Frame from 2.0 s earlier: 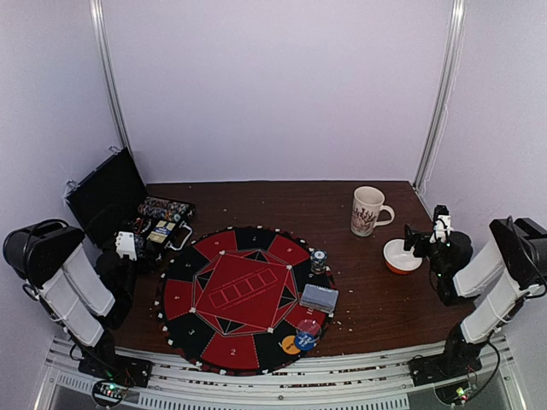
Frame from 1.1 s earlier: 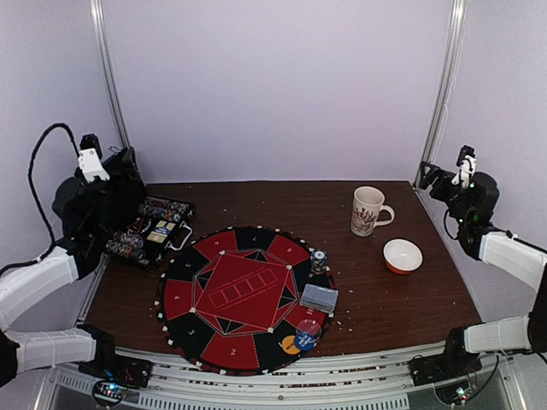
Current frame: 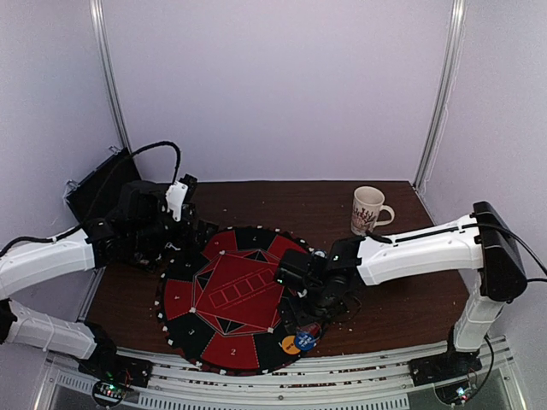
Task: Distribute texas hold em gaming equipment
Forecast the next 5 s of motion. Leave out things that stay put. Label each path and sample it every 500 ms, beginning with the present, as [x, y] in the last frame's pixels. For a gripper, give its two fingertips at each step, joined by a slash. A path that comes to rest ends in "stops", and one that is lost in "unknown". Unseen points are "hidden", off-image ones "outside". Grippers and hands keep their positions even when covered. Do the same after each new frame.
clear round dealer button: [309, 330] [309, 330] hidden hidden hidden hidden hidden [221, 213] [223, 223] [220, 233] [216, 237]
left gripper: [217, 226]/[200, 248] [220, 228]/[204, 248] [223, 228]/[206, 249] [233, 219]/[218, 236] [244, 207]/[242, 214] [255, 215]/[253, 224] [256, 220]/[255, 226] [232, 212]/[231, 216] [222, 217]/[220, 221] [220, 227]/[216, 232] [214, 228]/[207, 236]
right gripper: [315, 323]/[290, 331] [318, 328]/[297, 333] [313, 326]/[295, 331] [284, 297]/[273, 299] [267, 239]/[263, 243] [259, 240]/[255, 245] [254, 241]/[251, 246] [267, 220]/[278, 235] [274, 206]/[294, 233] [271, 214]/[293, 239] [269, 218]/[291, 242]

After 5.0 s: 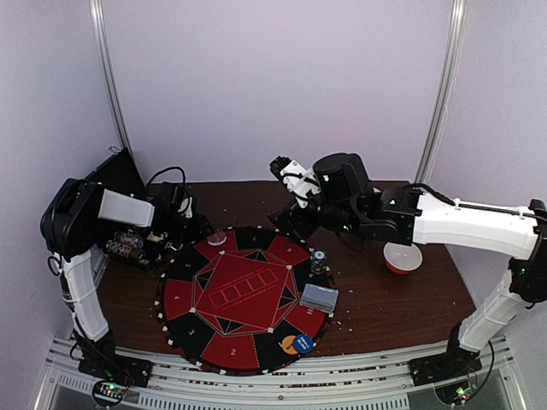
blue small blind button: [303, 343] [303, 343] hidden hidden hidden hidden hidden [291, 247] [291, 247] [291, 247] hidden
left gripper: [215, 229]/[207, 237] [211, 212]/[204, 219] [208, 211]/[201, 219] [208, 214]/[200, 223] [208, 214]/[200, 223] [207, 214]/[199, 223] [206, 216]/[198, 224] [206, 216]/[198, 224] [206, 215]/[198, 223] stops
right gripper: [268, 216]/[291, 240] [297, 309]/[284, 312] [309, 350]/[288, 345] [310, 352]/[293, 349] [310, 354]/[295, 349] [290, 271]/[278, 267] [284, 229]/[274, 226] [295, 242]/[279, 241] [299, 259]/[276, 259] [301, 317]/[279, 312] [294, 317]/[274, 312]

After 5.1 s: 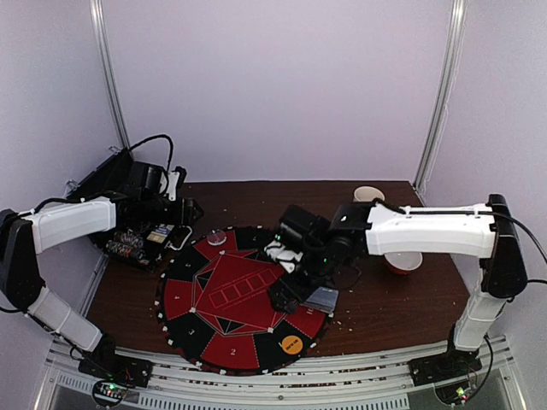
blue-green poker chip stack: hidden [319, 257] [319, 257] hidden hidden hidden hidden [306, 250] [306, 250] hidden hidden
right gripper: [292, 311]/[273, 306] [315, 272]/[295, 272] [324, 258]/[306, 261] [322, 254]/[306, 256] [317, 248]/[303, 249] [309, 244]/[295, 245] [310, 248]/[296, 249] [312, 251]/[299, 253] [315, 245]/[294, 251] [323, 252]/[303, 255] [326, 265]/[308, 267]

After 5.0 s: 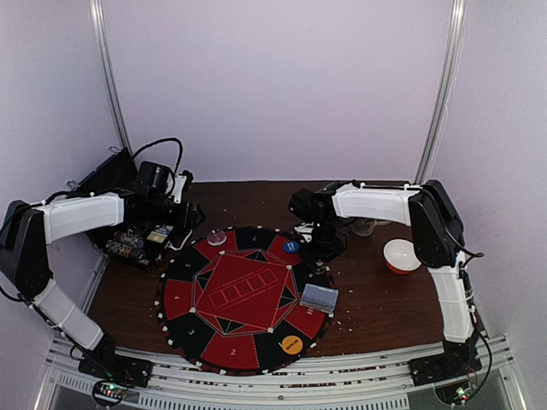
red-black poker chip stack: [318, 266] [318, 266] hidden hidden hidden hidden hidden [263, 354] stops
left gripper: [205, 215]/[197, 224] [205, 215]/[197, 224] [205, 215]/[197, 224] [205, 215]/[197, 224] [204, 214]/[197, 222] [202, 215]/[195, 224] [205, 212]/[197, 221] [210, 210]/[202, 218] [218, 214]/[209, 222] [221, 219]/[213, 226] [221, 220]/[213, 226]
right gripper: [326, 265]/[308, 266] [323, 269]/[307, 270] [311, 277]/[297, 277] [284, 296]/[271, 296] [271, 331]/[254, 327] [277, 349]/[258, 344] [299, 313]/[278, 305] [334, 282]/[317, 273] [334, 297]/[332, 309] [328, 299]/[327, 312] [324, 297]/[323, 309]

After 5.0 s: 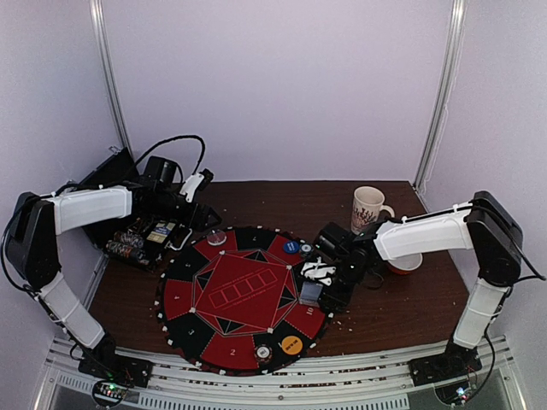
deck of blue-backed cards: [317, 296] [312, 291] [297, 266] [276, 246] [272, 250] [271, 253] [270, 256] [270, 254] [269, 253] [269, 249] [268, 245]
left gripper: [221, 220]/[213, 226] [221, 220]/[213, 226] [238, 223]/[232, 230] [264, 228]/[259, 235] [270, 236]/[265, 245] [270, 237]/[266, 248] [269, 239]/[265, 249] [269, 239]/[264, 250] [269, 239]/[263, 250] [263, 233]/[258, 242] [259, 226]/[256, 234]
right gripper: [324, 297]/[323, 310] [320, 292]/[320, 304] [306, 267]/[307, 279] [287, 246]/[290, 258] [283, 249]/[285, 262] [280, 253]/[283, 268] [279, 255]/[282, 270] [279, 254]/[281, 267] [279, 252]/[281, 265] [279, 248]/[281, 261] [279, 245]/[281, 258]

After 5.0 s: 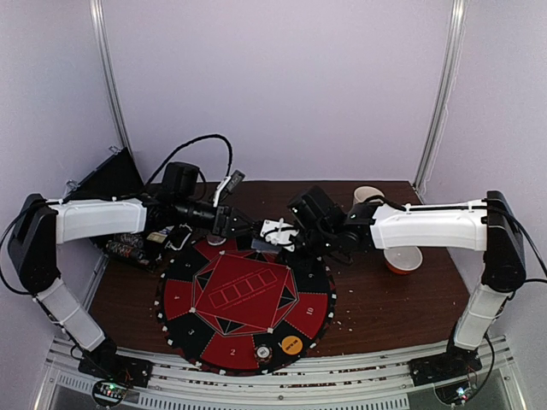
deck of blue-backed cards: [268, 245] [270, 244] [271, 244] [278, 242] [290, 240] [308, 232] [313, 231] [322, 229] [327, 230] stops
blue-backed playing card: hidden hidden [270, 243] [267, 234] [258, 219] [239, 244] [252, 285] [287, 310] [304, 324] [303, 330] [302, 333]
left gripper: [259, 225]/[256, 234] [259, 229]/[256, 236] [261, 235]/[259, 239] [256, 228]/[255, 231] [246, 213]/[244, 217] [227, 236]/[225, 240] [243, 273]/[241, 277] [281, 297]/[278, 301] [299, 310]/[296, 314] [298, 316]/[294, 321] [297, 320]/[293, 325]
right gripper: [279, 245]/[281, 258] [280, 244]/[282, 257] [281, 244]/[284, 257] [288, 242]/[291, 255] [299, 240]/[301, 253] [316, 233]/[317, 246] [321, 232]/[322, 244] [330, 230]/[328, 243] [335, 231]/[332, 244] stops

